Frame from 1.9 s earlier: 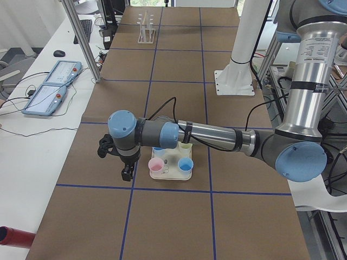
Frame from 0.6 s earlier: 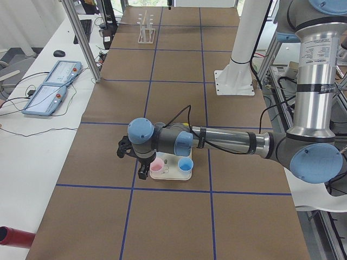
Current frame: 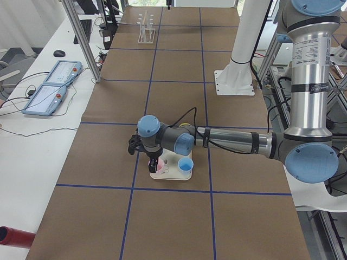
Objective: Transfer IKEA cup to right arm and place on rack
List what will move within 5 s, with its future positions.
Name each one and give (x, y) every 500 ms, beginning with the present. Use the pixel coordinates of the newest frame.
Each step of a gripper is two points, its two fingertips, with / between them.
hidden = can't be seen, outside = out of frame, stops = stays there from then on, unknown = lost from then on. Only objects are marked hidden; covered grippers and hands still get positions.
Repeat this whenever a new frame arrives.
robot's left gripper: (155, 170)/(159, 153) (173, 179)/(177, 163) (184, 187)/(188, 170) (184, 184)/(188, 168) (182, 182)/(186, 168) (187, 170)/(187, 168) (174, 171)/(174, 171) (152, 137)/(152, 136) (142, 98)/(142, 98) (147, 72)/(147, 71) (150, 52)/(150, 52)
robot's right gripper: (170, 11)/(168, 7) (169, 11)/(168, 8) (169, 11)/(168, 8) (169, 11)/(167, 8) (169, 12)/(167, 8) (170, 15)/(168, 11) (169, 17)/(166, 13) (163, 22)/(162, 20) (160, 24)/(160, 26) (159, 24)/(162, 29) (164, 27)/(166, 34)

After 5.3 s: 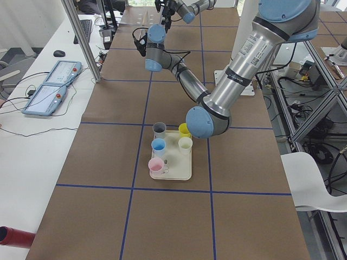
light blue cup: hidden hidden (167, 27) (168, 26) (170, 24) (172, 22) (173, 21) (174, 21) (174, 22) (169, 23) (165, 24)
robot's left gripper: (153, 45)/(153, 45) (157, 43)/(156, 42) (170, 34)/(169, 34) (174, 29)/(174, 28) (177, 26)/(177, 26) (179, 25)/(179, 25) (180, 24)/(180, 24) (180, 24)/(180, 24) (181, 25)/(180, 25) (184, 30)/(176, 26) (176, 52)/(167, 41)
robot's right gripper: (163, 26)/(166, 34) (165, 19)/(168, 31) (169, 17)/(170, 30) (172, 15)/(173, 28) (173, 14)/(174, 29) (172, 12)/(173, 27) (173, 13)/(174, 28) (175, 13)/(176, 28) (175, 16)/(175, 27) (175, 15)/(175, 26) (170, 15)/(169, 25)

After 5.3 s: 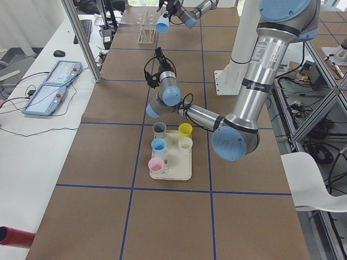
light blue cup: (163, 24) (157, 18) (150, 11) (149, 11) (152, 15) (153, 19) (152, 23) (152, 26) stops
robot's left gripper: (166, 61)/(159, 48) (151, 82)/(150, 66) (136, 96)/(135, 79) (132, 101)/(131, 84) (132, 102)/(131, 85) (133, 102)/(131, 86) (133, 102)/(131, 85) (132, 102)/(131, 85) (132, 103)/(131, 87) (124, 122)/(127, 105) (130, 162)/(135, 146)
robot's right gripper: (165, 19)/(164, 27) (151, 18)/(150, 21) (147, 11)/(147, 11) (152, 10)/(152, 8) (153, 15)/(153, 13) (154, 19)/(154, 16) (153, 21)/(153, 19) (151, 24)/(151, 21) (152, 25)/(151, 20) stops

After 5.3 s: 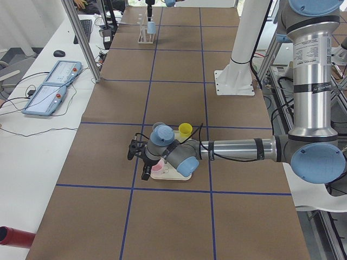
robot's left gripper: (143, 176)/(147, 159) (150, 179)/(154, 163) (153, 183)/(156, 168) (158, 178)/(159, 169) (161, 171)/(161, 171) (157, 170)/(157, 169) (152, 165)/(152, 165) (151, 137)/(151, 136) (156, 101)/(156, 100) (160, 67)/(160, 67) (177, 50)/(177, 49)
robot's right gripper: (150, 23)/(150, 19) (151, 22)/(150, 18) (151, 23)/(150, 19) (152, 23)/(151, 19) (152, 23)/(151, 19) (151, 23)/(150, 19) (151, 25)/(151, 21) (153, 26)/(154, 24) (157, 25)/(159, 29) (165, 25)/(167, 32) (175, 22)/(176, 33)

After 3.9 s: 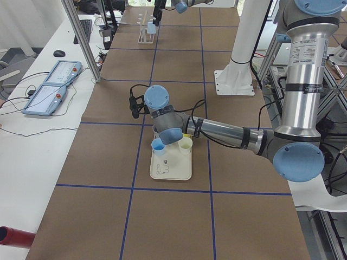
pink cup: hidden hidden hidden (182, 35) (186, 29) (188, 25) (189, 25) (189, 25) (189, 24) (184, 23) (173, 20)
robot's left gripper: (155, 108)/(155, 108) (159, 76)/(159, 75) (174, 53)/(174, 52) (186, 41)/(186, 41) (191, 34)/(191, 34) (190, 32)/(190, 32) (191, 31)/(191, 31) (192, 31)/(192, 31) (191, 30)/(191, 30) (191, 30)/(191, 30) (191, 35)/(187, 27)
robot's right gripper: (155, 26)/(158, 28) (164, 25)/(166, 31) (173, 24)/(174, 33) (180, 17)/(180, 30) (183, 14)/(184, 29) (187, 15)/(187, 30) (187, 16)/(188, 30) (187, 16)/(188, 30) stops

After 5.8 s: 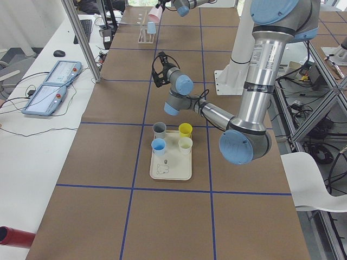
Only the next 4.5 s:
pink cup: (155, 14) (151, 8) (149, 4) (152, 8) (151, 12) (150, 14) (149, 15) (149, 17) (150, 19) (150, 20)
robot's left gripper: (164, 69)/(159, 55) (145, 88)/(141, 71) (132, 112)/(132, 95) (125, 126)/(127, 109) (128, 128)/(129, 111) (128, 127)/(130, 110) (128, 126)/(130, 110) (128, 125)/(130, 108) stops
robot's right gripper: (157, 10)/(157, 17) (150, 5)/(150, 7) (152, 4)/(152, 3) (153, 9)/(154, 7) (152, 13)/(153, 10) (151, 15)/(152, 12) (151, 15)/(151, 13) (151, 16)/(151, 14) (151, 18)/(152, 15) (152, 19)/(152, 16)

